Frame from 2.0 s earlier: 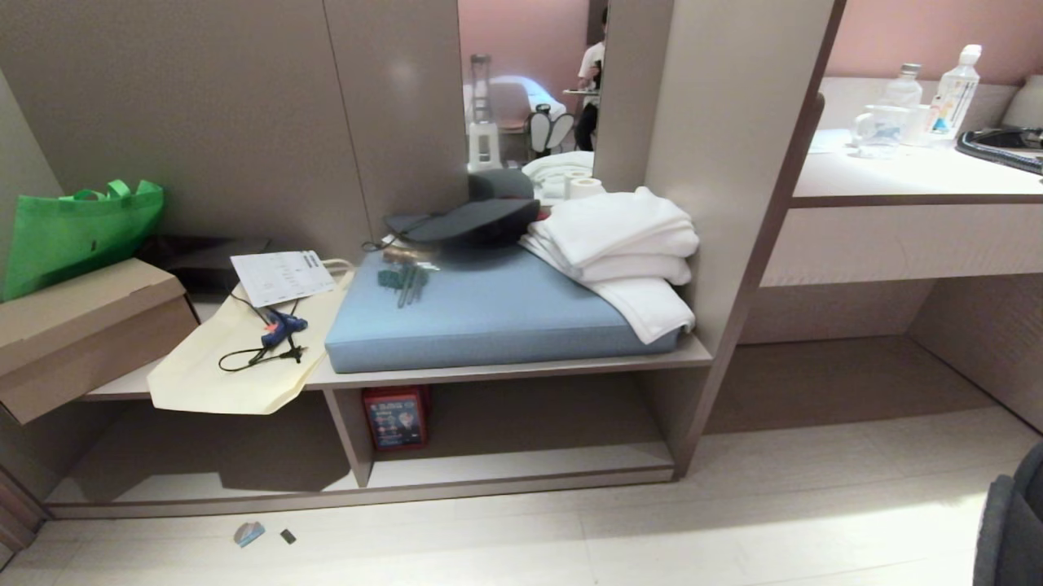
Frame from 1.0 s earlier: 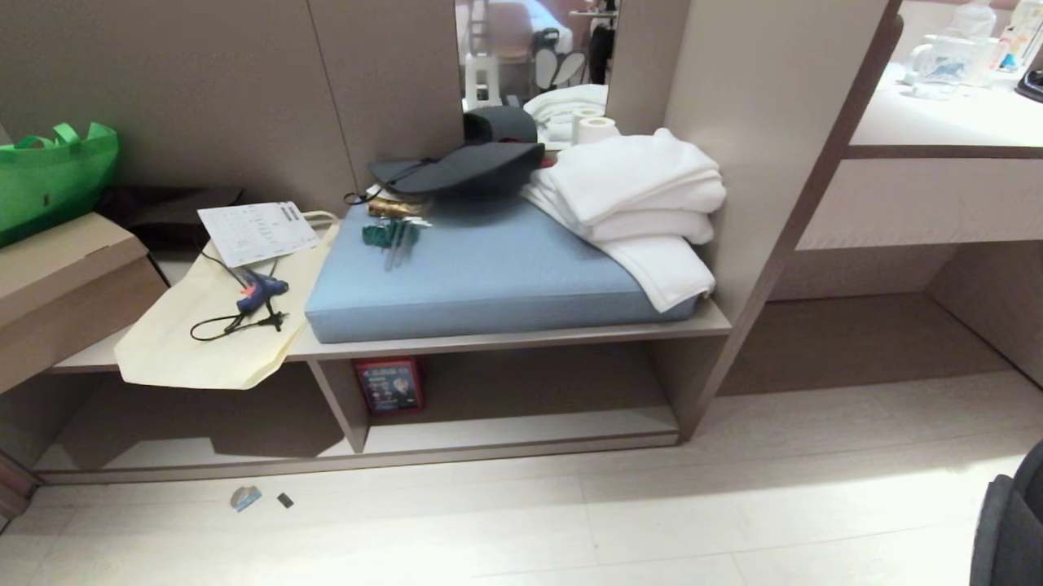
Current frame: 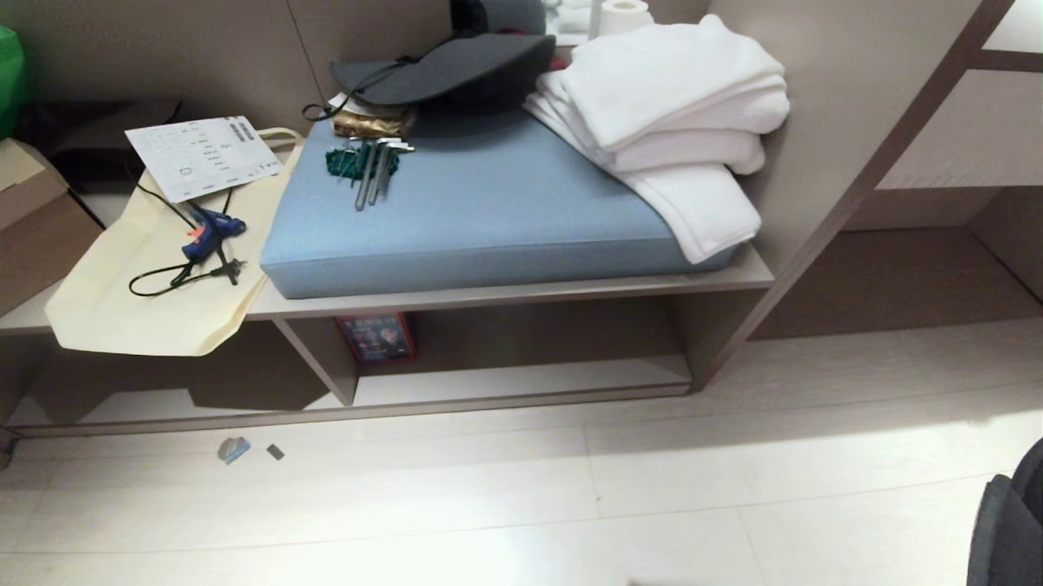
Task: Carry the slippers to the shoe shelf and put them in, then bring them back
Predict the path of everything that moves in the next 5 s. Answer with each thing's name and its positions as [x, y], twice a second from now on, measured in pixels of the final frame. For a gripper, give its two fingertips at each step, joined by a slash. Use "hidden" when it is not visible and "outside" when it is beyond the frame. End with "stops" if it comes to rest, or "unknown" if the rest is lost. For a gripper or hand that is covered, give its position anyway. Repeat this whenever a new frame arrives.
black slipper: [1004, 550] [1004, 550] [1004, 550] [1004, 550] [1004, 550] [1004, 550] [1002, 550] [1002, 550] [1006, 549] [1010, 528] [965, 429]
black slipper: [1032, 488] [1032, 488] [1032, 487] [1032, 486] [1032, 485] [1031, 485] [1030, 483] [1030, 483] [1033, 478] [1034, 454] [1003, 367]
robot's right gripper: outside outside outside outside outside outside outside outside outside outside [1003, 417]/[1006, 415]

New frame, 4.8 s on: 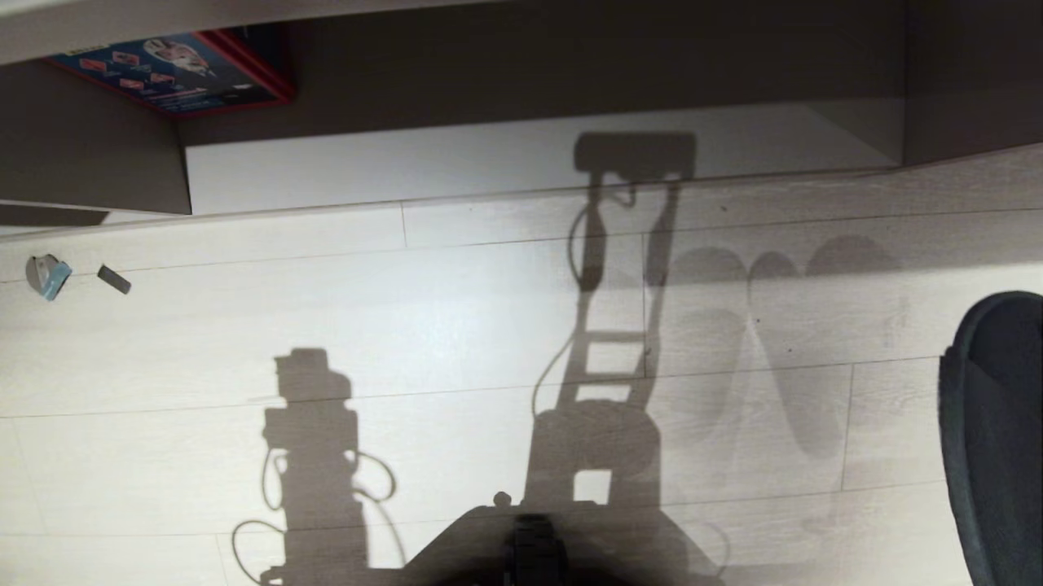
black slipper: [994, 496] [922, 329] [876, 210] [848, 140] [826, 99] [809, 80] [802, 62] [796, 54] [790, 46] [779, 59] [768, 72]
black slipper: [1023, 426] [973, 278] [943, 179] [914, 115] [887, 78] [868, 61] [860, 46] [853, 39] [846, 33] [854, 36] [862, 39]
robot's right gripper: outside [938, 287]/[941, 286] [910, 180]/[913, 180] [890, 111]/[893, 111] [869, 65]/[872, 65] [856, 40]/[859, 40] [851, 16]/[854, 15] outside outside [805, 13]/[857, 13] [783, 50]/[857, 44]

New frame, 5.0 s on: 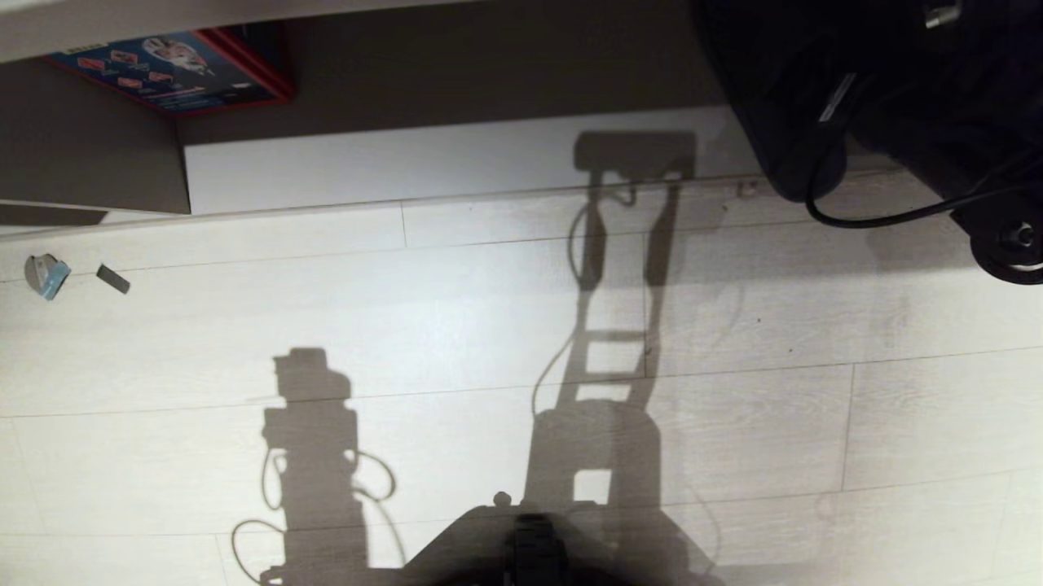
robot's right gripper: [783, 50]/[857, 44] [800, 69]/[886, 59] [844, 118]/[939, 103] [858, 218]/[944, 189] [1004, 314]/outside outside outside outside outside stops

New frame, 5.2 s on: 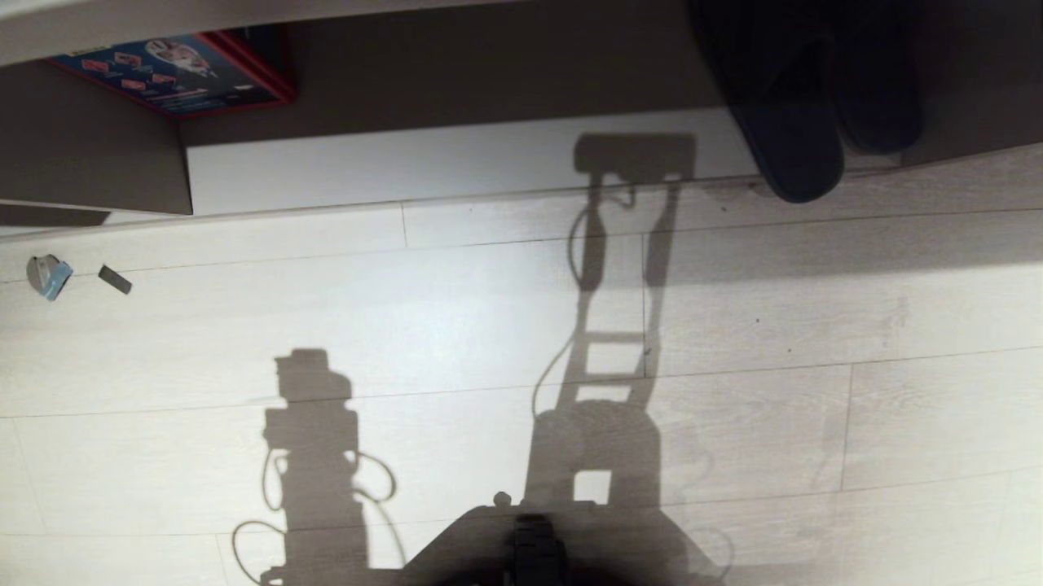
robot's right gripper: outside outside outside [1003, 385]/[1005, 384] [897, 285]/[899, 284] [866, 203]/[901, 192] [843, 130]/[926, 108] [824, 92]/[922, 70] [810, 62]/[912, 44] [809, 33]/[910, 24] [814, 32]/[867, 31]

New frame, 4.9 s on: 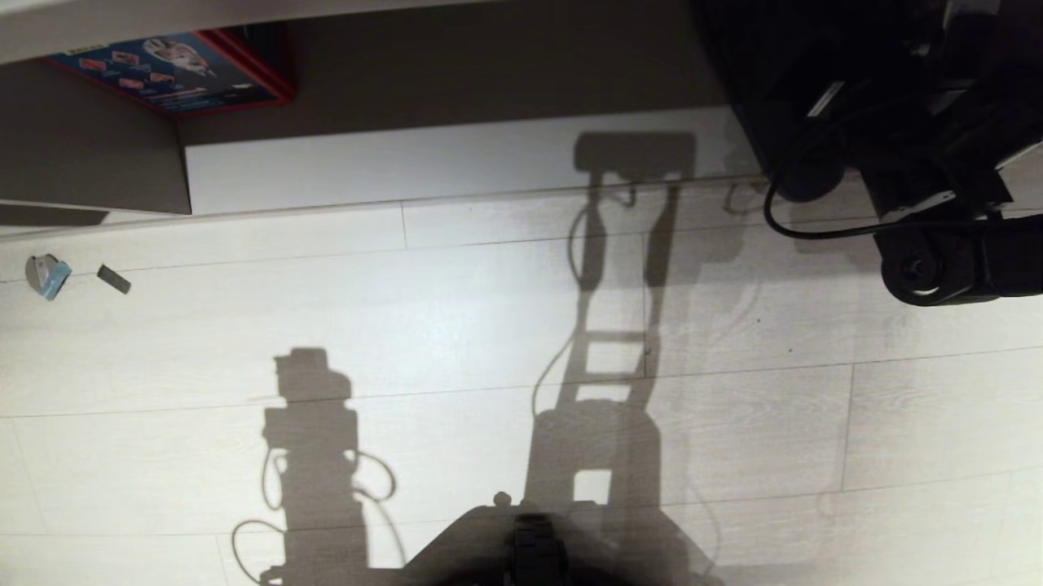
black slipper: [768, 72] [779, 63] [784, 60] [787, 81] [803, 145] [902, 212] [968, 292] [964, 390] [960, 488] [947, 544] [937, 547]
black slipper: [864, 42] [857, 41] [859, 39] [871, 55] [907, 106] [972, 128] [1015, 185] [1020, 302] [1024, 418] [1020, 492] [1015, 504]
robot's right gripper: [810, 30]/[879, 28] [835, 32]/[838, 32] [825, 24]/[828, 24] [827, 38]/[830, 37] [840, 111]/[843, 110] [928, 174]/[931, 173] outside outside outside outside outside

